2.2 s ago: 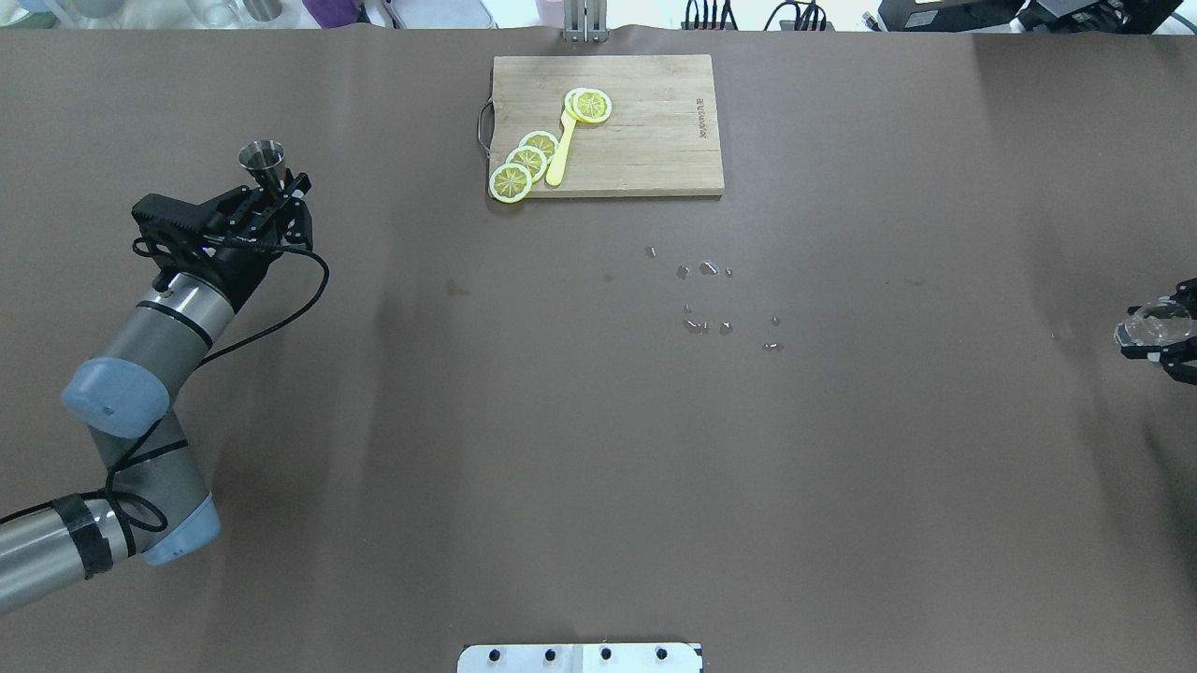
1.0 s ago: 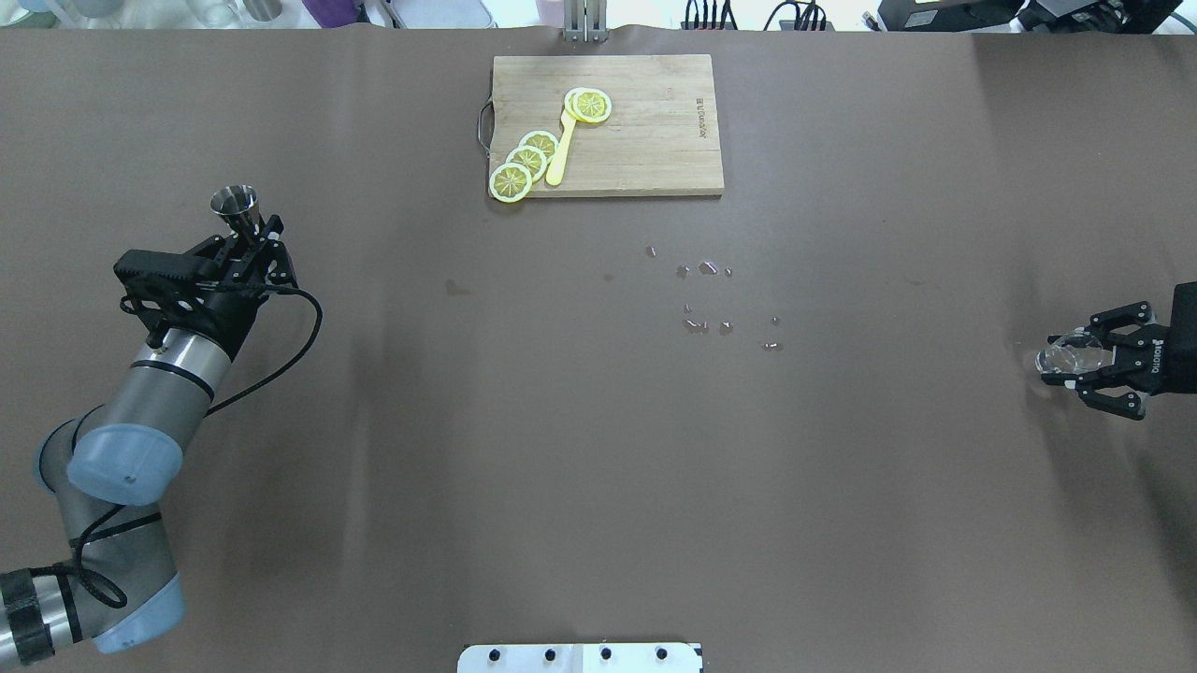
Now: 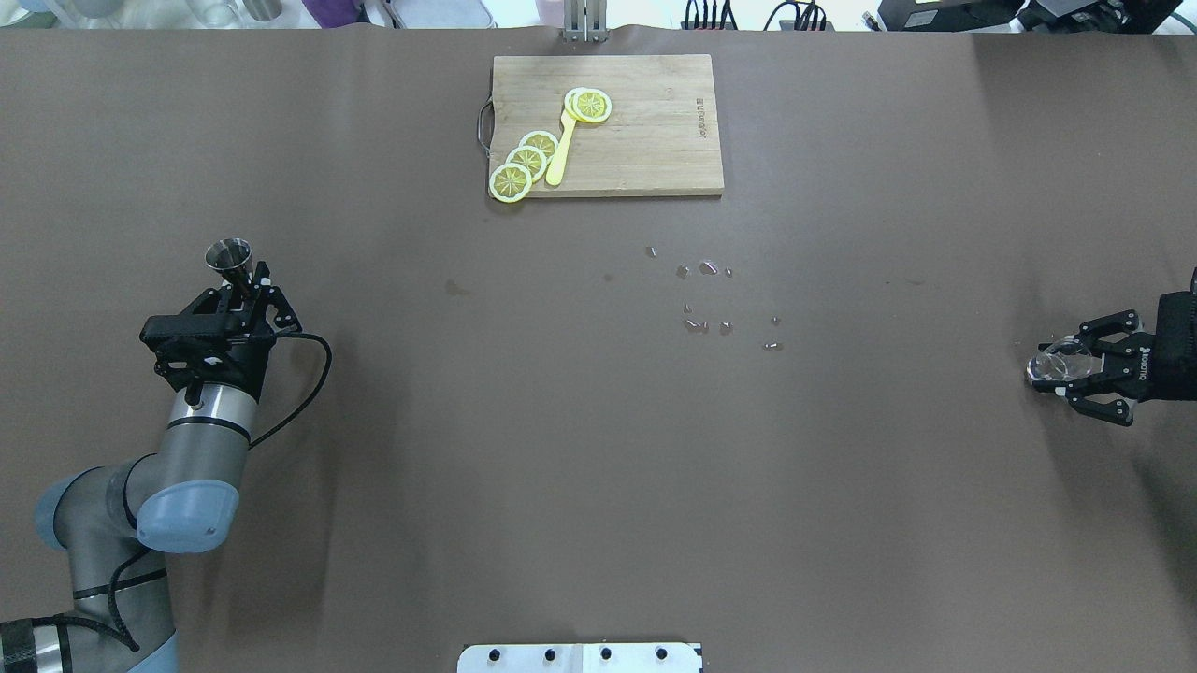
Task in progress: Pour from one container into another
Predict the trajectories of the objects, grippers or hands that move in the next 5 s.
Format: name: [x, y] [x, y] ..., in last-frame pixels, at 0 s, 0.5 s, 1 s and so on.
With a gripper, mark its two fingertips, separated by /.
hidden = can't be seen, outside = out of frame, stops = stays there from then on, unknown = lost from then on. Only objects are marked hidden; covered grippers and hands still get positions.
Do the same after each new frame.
robot's left gripper: [250, 265]/[265, 265] [249, 267]/[264, 267] [233, 260]/[249, 259] [234, 259]/[249, 256] [230, 266]/[243, 263] [230, 265]/[244, 261] [221, 265]/[252, 257] [208, 274]/[270, 258] [197, 259]/[267, 242] [160, 245]/[238, 232] [200, 231]/[281, 235]
robot's right gripper: [1034, 383]/[1039, 351] [1030, 386]/[1034, 354] [1035, 401]/[1042, 342] [1047, 412]/[1052, 349] [1095, 407]/[1098, 344] [1178, 396]/[1187, 336] outside outside outside outside outside

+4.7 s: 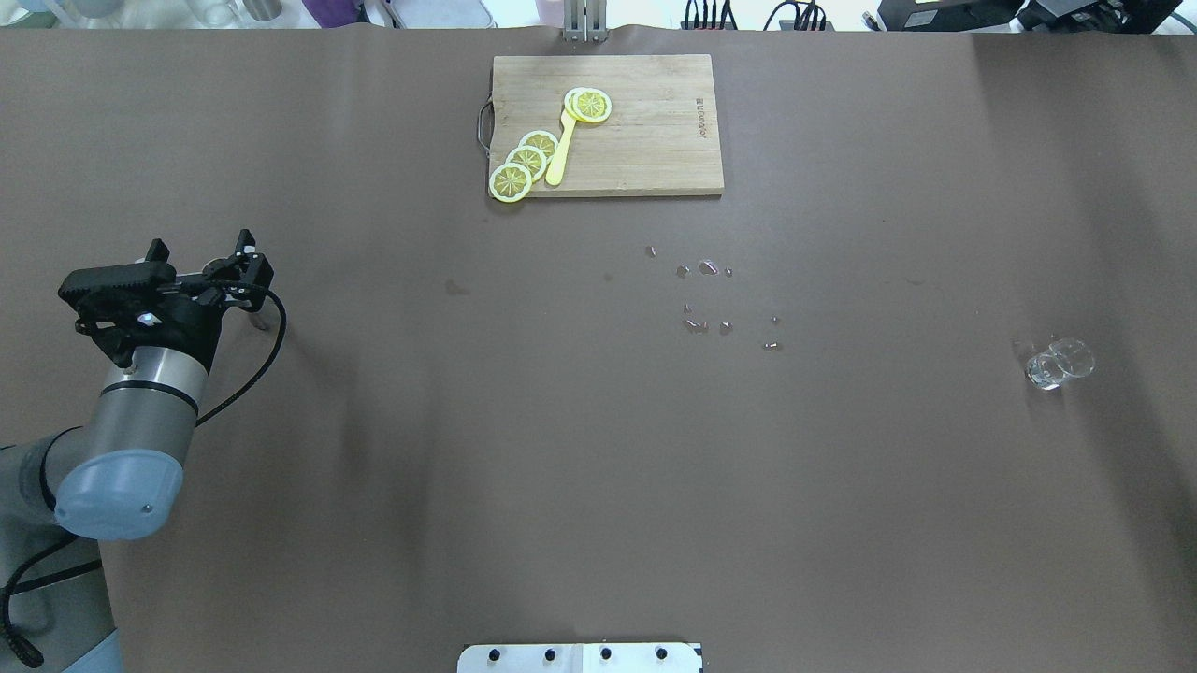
robot's left gripper: [168, 242]/[248, 234] [236, 192]/[315, 209] [254, 115]/[328, 153] [178, 105]/[244, 143] [14, 113]/[79, 142] outside outside outside outside stops

